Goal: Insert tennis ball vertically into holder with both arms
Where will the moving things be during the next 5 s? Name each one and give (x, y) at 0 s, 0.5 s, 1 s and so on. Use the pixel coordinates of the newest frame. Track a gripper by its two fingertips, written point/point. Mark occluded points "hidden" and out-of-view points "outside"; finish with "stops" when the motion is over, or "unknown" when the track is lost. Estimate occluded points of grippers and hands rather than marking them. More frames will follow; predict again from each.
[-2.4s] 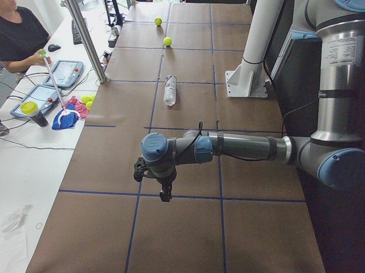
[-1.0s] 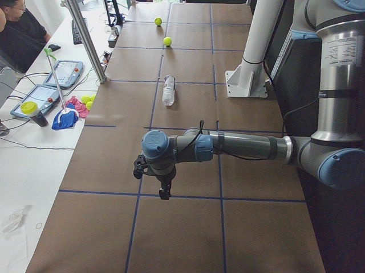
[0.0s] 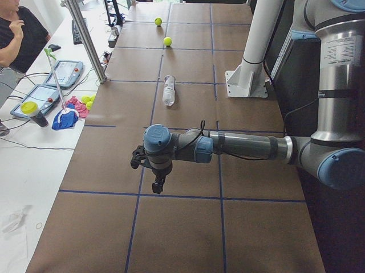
robot's left gripper: (162, 191)/(168, 171) (153, 171)/(165, 156) (146, 141)/(160, 130) (151, 104)/(165, 97) (161, 83)/(175, 80) (163, 73)/(177, 73) (162, 73)/(175, 74) (165, 78)/(177, 80) (165, 80)/(178, 82) (164, 81)/(176, 84) (163, 84)/(175, 87)

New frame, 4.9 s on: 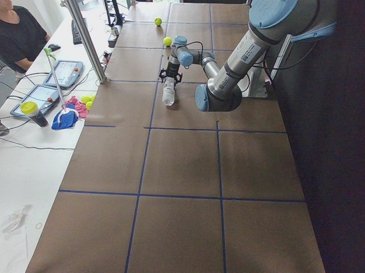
clear tennis ball can: (169, 90) (168, 90) (168, 86) (169, 77) (170, 67) (170, 60) (172, 63) (173, 66) (174, 69) stops
robot's left gripper: (163, 84)/(175, 87) (163, 85)/(174, 88) (163, 75)/(172, 78) (162, 58)/(171, 58) (161, 52)/(170, 50) (163, 52)/(172, 49) (165, 57)/(173, 53) (167, 59)/(176, 55) (167, 60)/(177, 56) stops
robot's right gripper: (186, 3)/outside (186, 3)/outside (186, 3)/outside (186, 3)/outside (185, 2)/outside (184, 2)/outside (183, 2)/outside (183, 2)/outside (183, 2)/outside (182, 5)/(179, 2) (177, 11)/(176, 7)

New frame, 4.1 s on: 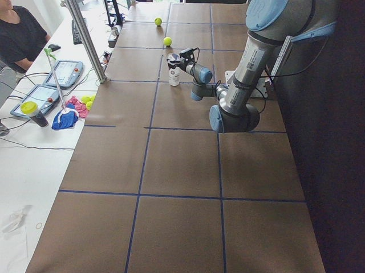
robot's right gripper: (183, 3)/outside (181, 6)/(179, 2) (177, 13)/(176, 9) (172, 24)/(172, 20) (169, 35)/(170, 30) (170, 41)/(171, 35) (170, 44)/(170, 38) (168, 46)/(169, 39) (168, 46)/(168, 41) (167, 42)/(166, 38) (167, 37)/(168, 33)

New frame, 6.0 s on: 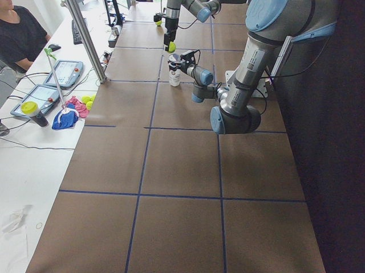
yellow tennis ball: (171, 47) (172, 49) (173, 50) (173, 62) (173, 80) stops
robot's right gripper: (168, 52)/(171, 49) (168, 54)/(172, 52) (170, 55)/(174, 52) (171, 55)/(175, 52) (171, 54)/(175, 50) (164, 41)/(167, 36) (159, 30)/(160, 23) (159, 22)/(159, 15) (161, 21)/(159, 14) (162, 24)/(160, 17) (162, 26)/(160, 19)

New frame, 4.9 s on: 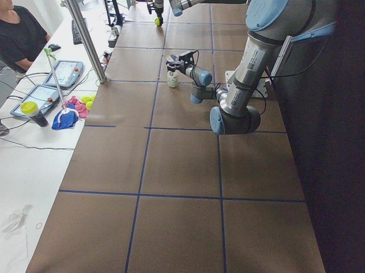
yellow tennis ball: (158, 22) (158, 22) (157, 21) (156, 18) (154, 15) (160, 17) (169, 27) (174, 41) (173, 48) (172, 56) (172, 65)
robot's right gripper: (162, 26)/(160, 19) (161, 26)/(159, 18) (161, 25)/(158, 18) (160, 25)/(158, 19) (156, 21)/(154, 15) (161, 18)/(160, 13) (174, 30)/(175, 28) (175, 45)/(177, 43) (171, 53)/(173, 50) stops

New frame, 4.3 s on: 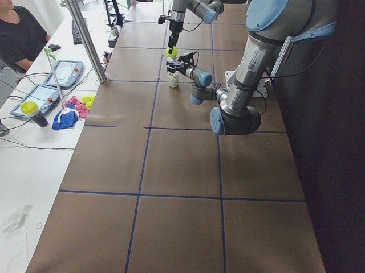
yellow tennis ball: (172, 52) (172, 61) (172, 70) (172, 73) stops
robot's left gripper: (167, 65)/(177, 60) (167, 65)/(176, 60) (166, 64)/(176, 59) (164, 58)/(175, 53) (160, 56)/(171, 50) (146, 65)/(156, 56) (126, 92)/(137, 81) (124, 133)/(134, 118) (125, 159)/(132, 141) (138, 190)/(144, 171) (141, 202)/(148, 181)
robot's right gripper: (171, 54)/(174, 52) (171, 55)/(174, 51) (171, 54)/(174, 50) (165, 44)/(169, 40) (163, 26)/(167, 24) (164, 22)/(167, 19) (164, 18)/(167, 15) (166, 13)/(168, 9) (172, 6)/(173, 1) (177, 4)/outside (181, 3)/outside

